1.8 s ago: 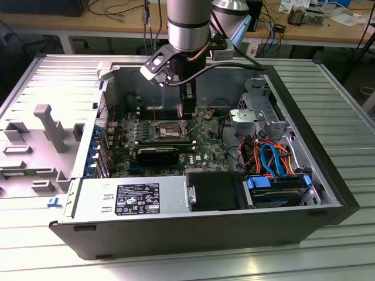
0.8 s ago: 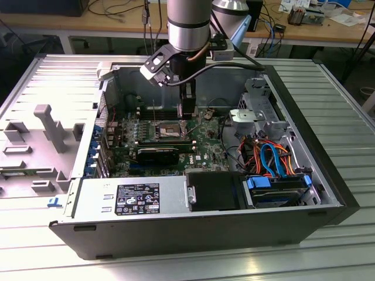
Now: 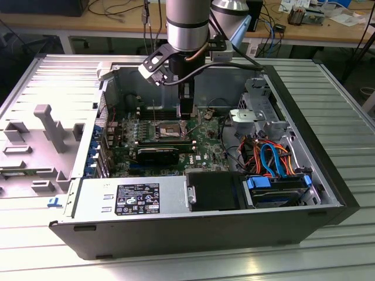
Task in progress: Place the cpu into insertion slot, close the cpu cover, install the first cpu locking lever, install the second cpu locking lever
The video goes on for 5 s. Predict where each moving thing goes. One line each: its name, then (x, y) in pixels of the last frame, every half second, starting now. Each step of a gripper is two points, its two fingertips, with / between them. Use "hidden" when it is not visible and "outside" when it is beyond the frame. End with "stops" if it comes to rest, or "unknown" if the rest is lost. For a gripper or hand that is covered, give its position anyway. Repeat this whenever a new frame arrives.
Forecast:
square CPU chip: (187, 111) (186, 111) (185, 111) (185, 111) (183, 112) (181, 112) (180, 113) stops
gripper: (186, 118)/(185, 106) (185, 118)/(185, 106) (184, 118)/(184, 106) (183, 119)/(183, 106) (182, 119)/(182, 107) (180, 119)/(180, 107) (179, 120)/(179, 107) stops

